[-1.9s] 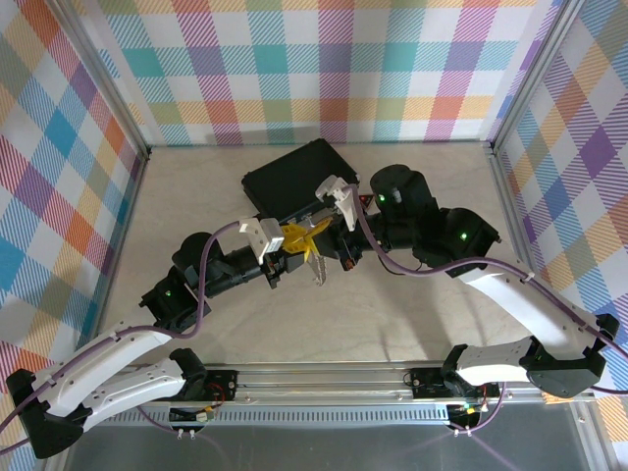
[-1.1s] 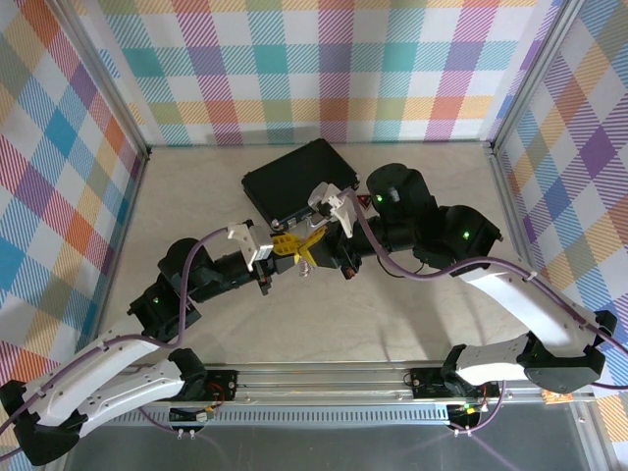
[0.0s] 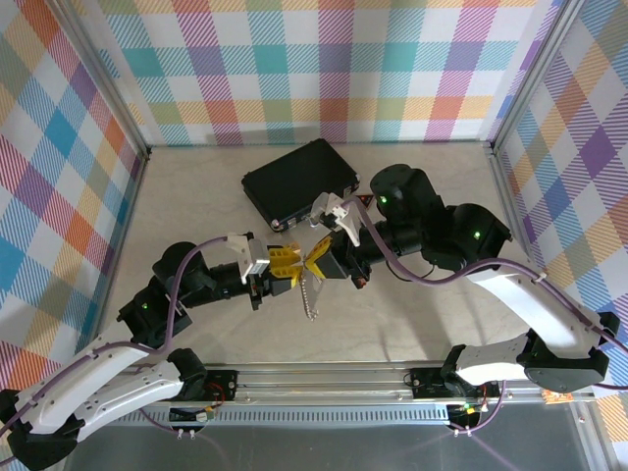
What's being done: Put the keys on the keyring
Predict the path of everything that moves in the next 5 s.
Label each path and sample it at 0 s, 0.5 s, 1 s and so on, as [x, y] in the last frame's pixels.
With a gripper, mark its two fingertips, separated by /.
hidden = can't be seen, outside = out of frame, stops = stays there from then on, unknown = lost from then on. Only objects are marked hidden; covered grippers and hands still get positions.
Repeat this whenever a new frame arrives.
metal plate with keyrings: [311, 286] [308, 291] [308, 289] [303, 288] [305, 301] [304, 305] [303, 307] [302, 308] [306, 316] [303, 312] [300, 309]
key with yellow tag: [313, 274] [315, 276] [317, 282] [319, 290] [318, 296] [318, 299] [318, 301] [318, 303] [318, 305] [318, 301] [318, 298]
robot's left gripper: [300, 259]/[303, 268] [293, 260]/[297, 274] [299, 257]/[303, 274] [302, 267]/[303, 285] [302, 275]/[302, 293] [305, 277]/[304, 294] [304, 284]/[303, 293] [305, 285]/[303, 296] [308, 285]/[306, 296] [307, 289]/[306, 294] [300, 290]/[300, 291]
robot's right gripper: [308, 265]/[308, 264] [309, 266]/[309, 266] [309, 271]/[309, 271] [310, 280]/[310, 280] [310, 287]/[310, 287] [310, 292]/[310, 292] stops

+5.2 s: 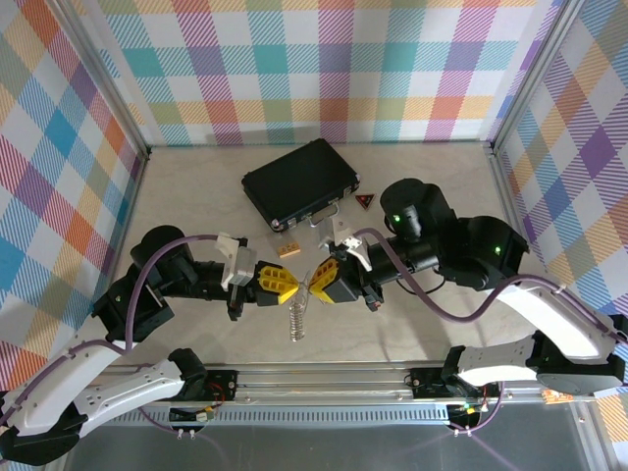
metal plate with keyrings: [299, 307] [298, 289] [296, 287] [296, 287] [291, 287] [290, 287] [297, 279] [299, 279] [301, 277] stops
key with yellow tag: [318, 296] [316, 289] [314, 286] [313, 283] [313, 280] [312, 279] [316, 276] [317, 273] [317, 270] [317, 266] [317, 264]
robot's left gripper: [297, 286]/[297, 287] [293, 277]/[293, 278] [289, 272]/[289, 273] [287, 270]/[287, 271] [287, 269]/[287, 270] [287, 269]/[287, 270] [290, 264]/[290, 265] [292, 262]/[292, 263] [294, 261]/[294, 262] [289, 248]/[296, 268] [281, 240]/[291, 265]
robot's right gripper: [313, 288]/[313, 288] [311, 278]/[311, 278] [309, 273]/[309, 273] [307, 270]/[307, 270] [307, 267]/[307, 267] [307, 266]/[307, 266] [311, 265]/[311, 265] [312, 262]/[312, 262] [311, 257]/[311, 257] [310, 254]/[310, 254] [311, 252]/[311, 252]

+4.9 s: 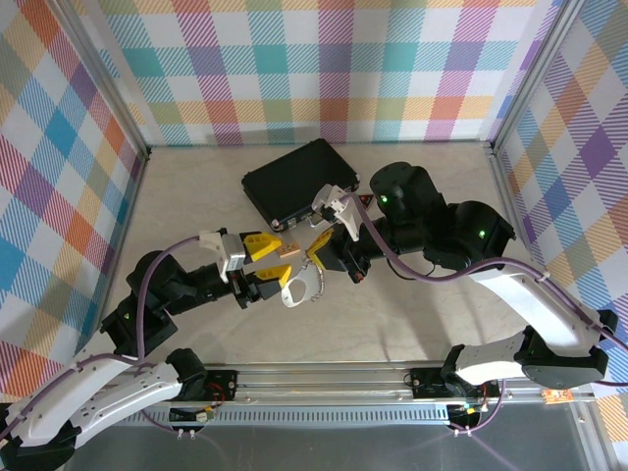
metal plate with keyrings: [303, 277] [303, 265] [306, 257] [310, 250] [312, 248] [312, 250] [311, 253] [310, 256] [305, 257] [304, 260] [303, 262]
key with yellow tag: [317, 265] [318, 258] [319, 252] [321, 247] [322, 245] [322, 245] [323, 243] [323, 242] [319, 242] [317, 245] [316, 247]
robot's left gripper: [283, 243]/[292, 265] [285, 235]/[297, 258] [290, 231]/[301, 249] [299, 229]/[310, 248] [308, 232]/[315, 244] [311, 233]/[313, 237] [311, 234]/[311, 235] [310, 238]/[311, 239] [308, 242]/[309, 242] stops
robot's right gripper: [311, 253]/[311, 253] [313, 246]/[313, 246] [316, 239]/[316, 239] [318, 233]/[318, 233] [319, 231]/[319, 231] [319, 231]/[319, 231] [321, 231]/[321, 231] [324, 228]/[324, 228] [321, 230]/[322, 230] stops

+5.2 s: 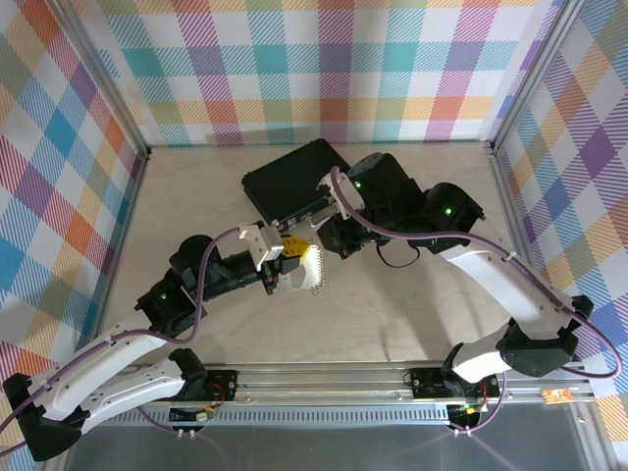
metal plate with keyrings: [302, 262] [304, 269] [302, 288] [300, 295] [299, 296] [299, 299] [300, 298] [306, 278] [309, 275] [310, 274] [306, 282]
key with yellow tag: [316, 247] [318, 256] [314, 272] [311, 276] [310, 277] [310, 278] [309, 280] hidden hidden hidden hidden
robot's left gripper: [308, 245]/[309, 245] [305, 246]/[305, 247] [302, 264]/[302, 265] [303, 271]/[303, 272] [303, 272]/[303, 273] [303, 272]/[303, 273] [298, 254]/[301, 273] [292, 248]/[298, 267] [299, 249]/[303, 261] [301, 251]/[304, 262] [302, 256]/[305, 269]
robot's right gripper: [320, 237]/[322, 236] [329, 259]/[339, 240] [323, 278]/[322, 253] [308, 274]/[307, 258] [308, 276]/[307, 263] [306, 277]/[306, 270] [308, 268]/[308, 268] [307, 258]/[307, 258] [308, 261]/[308, 261] [308, 263]/[308, 263] [307, 267]/[307, 267]

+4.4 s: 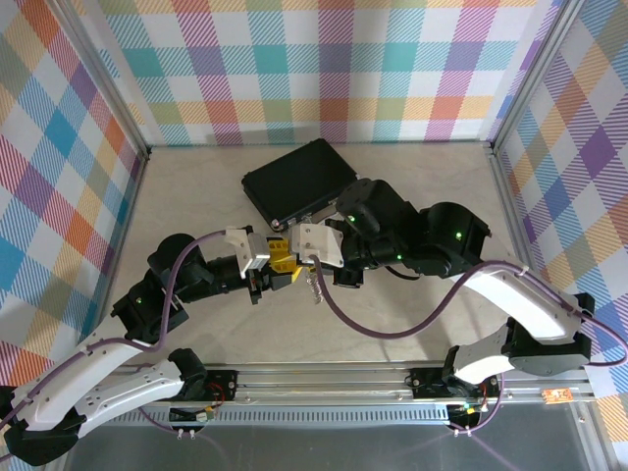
metal plate with keyrings: [311, 273] [307, 281] [302, 288] [302, 290] [301, 291] [301, 291] [300, 289] [300, 288] [303, 290] [303, 284] [303, 280]
robot's left gripper: [300, 250]/[304, 262] [302, 255]/[305, 267] [300, 258]/[303, 272] [301, 263]/[304, 278] [299, 268]/[302, 280] [298, 271]/[299, 276] [298, 274]/[298, 275] [296, 276]/[296, 277] stops
robot's right gripper: [308, 262]/[308, 262] [307, 266]/[307, 266] [306, 270]/[306, 270] [305, 273]/[305, 273] [302, 270]/[302, 270] [301, 274]/[301, 274] [301, 276]/[300, 273] [303, 283]/[303, 272] [306, 282]/[306, 271] [310, 276]/[310, 275] [307, 276]/[307, 276]

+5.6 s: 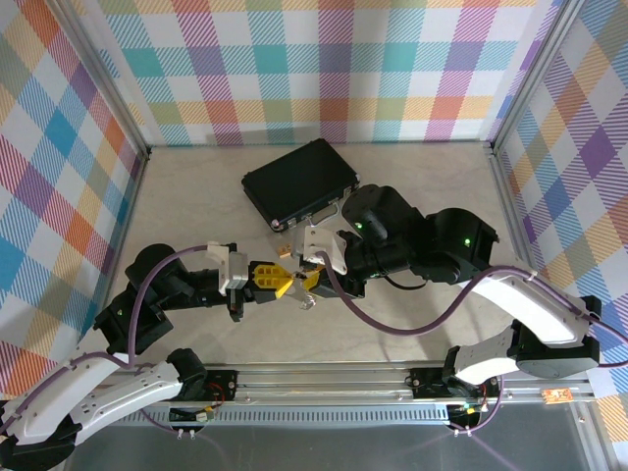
metal plate with keyrings: [301, 287] [304, 297] [295, 301] [295, 301] [293, 303] [290, 305] [286, 312] [289, 303] [297, 299] [286, 302] [286, 292]
key with yellow tag: [307, 289] [304, 289] [299, 293] [298, 294] [298, 297] [298, 298] [296, 298] [293, 297] [293, 295] [289, 291] [287, 287]
robot's right gripper: [306, 282]/[307, 271] [307, 285]/[308, 262] [308, 284]/[308, 268] [306, 289]/[305, 277] [302, 287]/[302, 283] [302, 289]/[302, 288] [300, 291]/[300, 286] [305, 299]/[304, 281] [298, 300]/[298, 282] [290, 301]/[291, 278] [287, 298]/[289, 273]

